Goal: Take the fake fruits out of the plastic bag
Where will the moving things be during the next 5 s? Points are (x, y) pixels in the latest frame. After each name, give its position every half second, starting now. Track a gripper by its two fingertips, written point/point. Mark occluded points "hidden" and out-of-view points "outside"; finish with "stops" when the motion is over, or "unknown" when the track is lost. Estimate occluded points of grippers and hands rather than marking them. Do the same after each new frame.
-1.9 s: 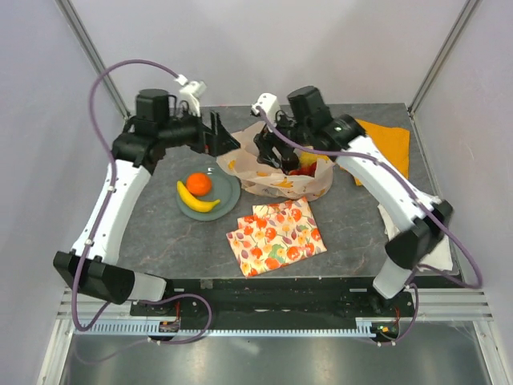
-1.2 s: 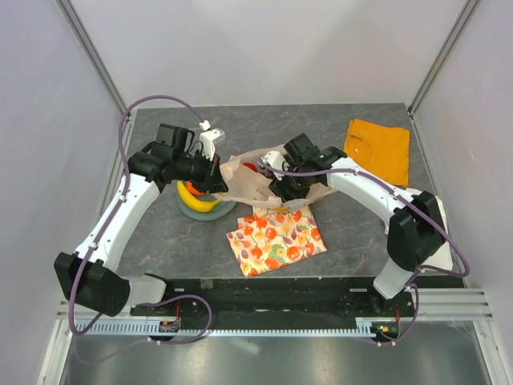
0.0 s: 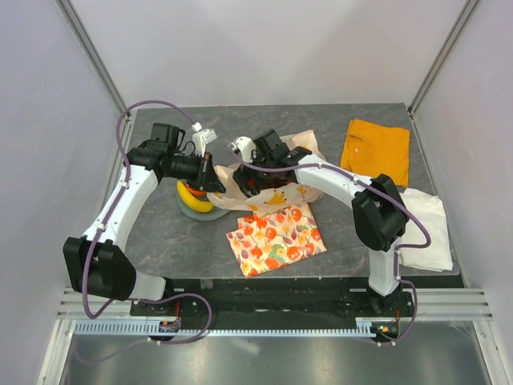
banana-print plastic bag: (271, 175) (271, 173) (271, 170) (271, 170) (273, 168) (292, 156) (298, 152) (296, 151) stops
red apple: (252, 181) (247, 171) (246, 172) (248, 171) (252, 170) (293, 139) (279, 106) (215, 144) (207, 166) (216, 165) (217, 164)
robot's left gripper: (225, 190)/(225, 190) (223, 196)/(223, 196) (220, 196)/(220, 196) (222, 196)/(222, 196) (222, 193)/(222, 193) (246, 153)/(246, 153) (232, 123)/(248, 130) (156, 124)/(186, 142) (128, 141)/(162, 150) (128, 150)/(162, 158) (132, 151)/(163, 159)
robot's right gripper: (243, 196)/(256, 177) (241, 176)/(259, 162) (246, 172)/(262, 164) (238, 170)/(258, 167) (248, 169)/(261, 167) (289, 140)/(303, 137) (276, 110)/(288, 100) (210, 150)/(217, 131) (204, 175)/(214, 162) (213, 166)/(224, 155) (211, 168)/(223, 158)

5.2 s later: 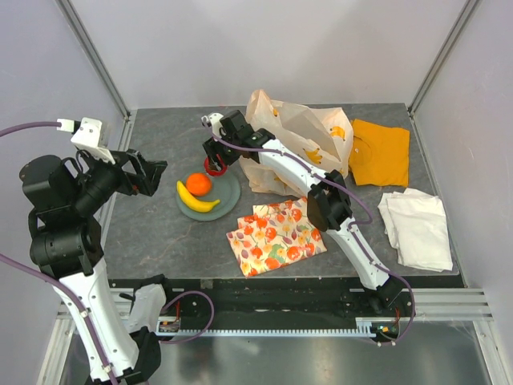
red apple: (216, 165) (216, 168) (221, 176) (222, 185) (221, 186) (220, 187) (220, 187) (220, 188) (220, 181) (220, 174) (219, 174)
robot's left gripper: (132, 152)/(164, 159) (134, 152)/(165, 159) (136, 151)/(166, 158) (139, 149)/(168, 156) (149, 152)/(175, 162) (188, 173)/(206, 187) (205, 172)/(216, 188) (215, 173)/(223, 190) (215, 168)/(221, 183) (214, 165)/(218, 171) (210, 155)/(222, 170)
robot's right gripper: (211, 168)/(223, 158) (211, 170)/(223, 161) (210, 174)/(227, 162) (210, 176)/(227, 164) (213, 171)/(230, 158) (241, 178)/(254, 160) (272, 158)/(286, 135) (284, 153)/(300, 134) (285, 149)/(301, 133) (287, 145)/(304, 131) (286, 144)/(303, 131)

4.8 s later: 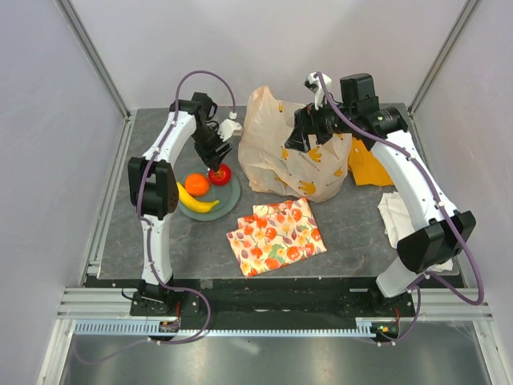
banana-print plastic bag: (294, 148) (294, 148) (294, 148) (294, 147) (294, 148) (294, 148) (294, 148) (293, 148) (293, 157) (292, 168) (286, 182)
robot's left gripper: (210, 160)/(218, 171) (212, 162)/(224, 179) (213, 159)/(226, 178) (214, 164)/(224, 178) (208, 162)/(219, 176) (205, 164)/(217, 180) (206, 146)/(221, 163) (231, 98)/(249, 116) (264, 108)/(272, 114) (246, 178)/(246, 178) (236, 208)/(236, 208)
robot's right gripper: (286, 144)/(304, 132) (286, 143)/(304, 130) (287, 142)/(304, 130) (286, 143)/(303, 131) (286, 143)/(303, 131) (286, 143)/(303, 131) (293, 130)/(309, 118) (294, 117)/(311, 107) (290, 131)/(306, 127) (317, 171)/(338, 163) (295, 153)/(305, 139)

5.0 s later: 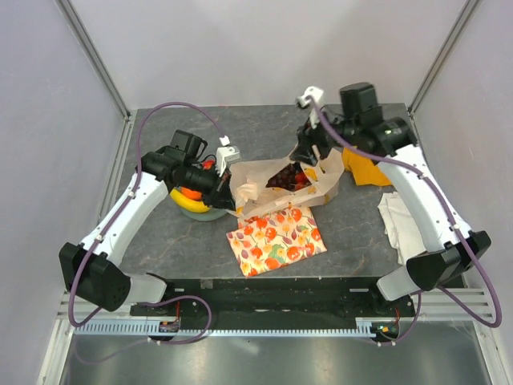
banana-print plastic bag: (286, 183) (285, 183) (287, 182) (291, 178) (293, 171) (293, 169) (290, 165) (288, 163) (291, 166) (290, 161) (289, 159)
dark round fruit: hidden hidden hidden hidden hidden hidden (299, 144) (291, 142) (238, 173) (231, 177) (228, 181)
robot's left gripper: (237, 208)/(237, 208) (241, 200)/(241, 200) (244, 200)/(244, 200) (249, 186)/(249, 186) (254, 184)/(254, 184) (257, 180)/(257, 180) (260, 170)/(260, 170) (254, 131)/(263, 140) (186, 110)/(206, 125) (171, 131)/(193, 144) (163, 135)/(185, 147)
robot's right gripper: (291, 157)/(299, 144) (306, 205)/(310, 198) (296, 184)/(300, 175) (293, 181)/(296, 176) (291, 165)/(304, 154) (295, 166)/(309, 154) (296, 157)/(306, 145) (290, 148)/(298, 133) (223, 192)/(223, 174) (225, 196)/(230, 183) (226, 188)/(233, 174)

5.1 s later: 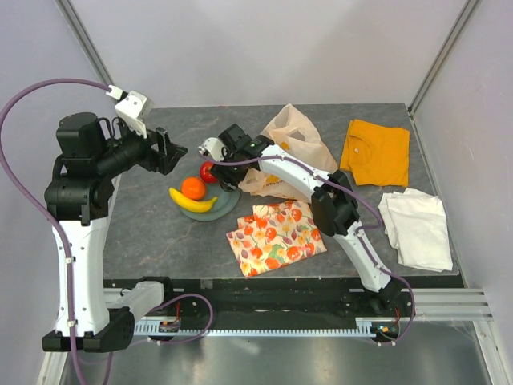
banana-print plastic bag: (289, 159) (290, 159) (290, 159) (288, 159) (289, 161) (291, 168) (292, 175) (291, 174) (293, 174) (297, 174) (297, 170)
yellow lemon: hidden hidden hidden hidden hidden hidden hidden (327, 168) hidden hidden (313, 154)
robot's left gripper: (164, 135)/(186, 147) (164, 137)/(185, 148) (167, 138)/(188, 150) (186, 137)/(205, 145) (246, 154)/(261, 163) (265, 180)/(265, 180) (260, 187)/(260, 187) (263, 174)/(263, 174) (267, 174)/(267, 174) (268, 173)/(268, 173) (269, 150)/(269, 150)
robot's right gripper: (227, 188)/(234, 175) (228, 190)/(236, 175) (228, 193)/(239, 175) (253, 179)/(262, 153) (273, 165)/(284, 152) (319, 202)/(333, 191) (298, 174)/(309, 159) (290, 173)/(296, 166) (306, 166)/(324, 151) (319, 176)/(332, 163) (310, 152)/(323, 139)

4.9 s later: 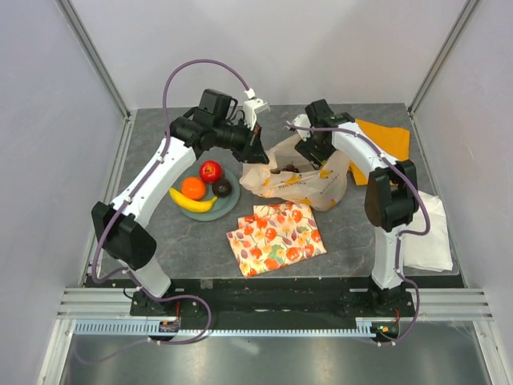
yellow lemon: (316, 161) (302, 129) (272, 141) (218, 198) hidden hidden hidden hidden (219, 201) stops
robot's left gripper: (269, 161)/(269, 161) (268, 124)/(268, 125) (223, 87)/(242, 102) (151, 87)/(181, 103) (142, 99)/(171, 112) (142, 102)/(170, 113) (149, 104)/(175, 116) (156, 101)/(180, 112) (184, 115)/(206, 121) (255, 157)/(269, 173) (277, 149)/(277, 149)
robot's right gripper: (316, 166)/(328, 154) (298, 136)/(311, 123) (267, 128)/(276, 106) (226, 211)/(220, 191) (221, 214)/(213, 196) (222, 214)/(214, 197) (223, 214)/(215, 191) (218, 216)/(211, 189) (252, 135)/(270, 108) (307, 157)/(328, 138) (326, 154)/(326, 153)

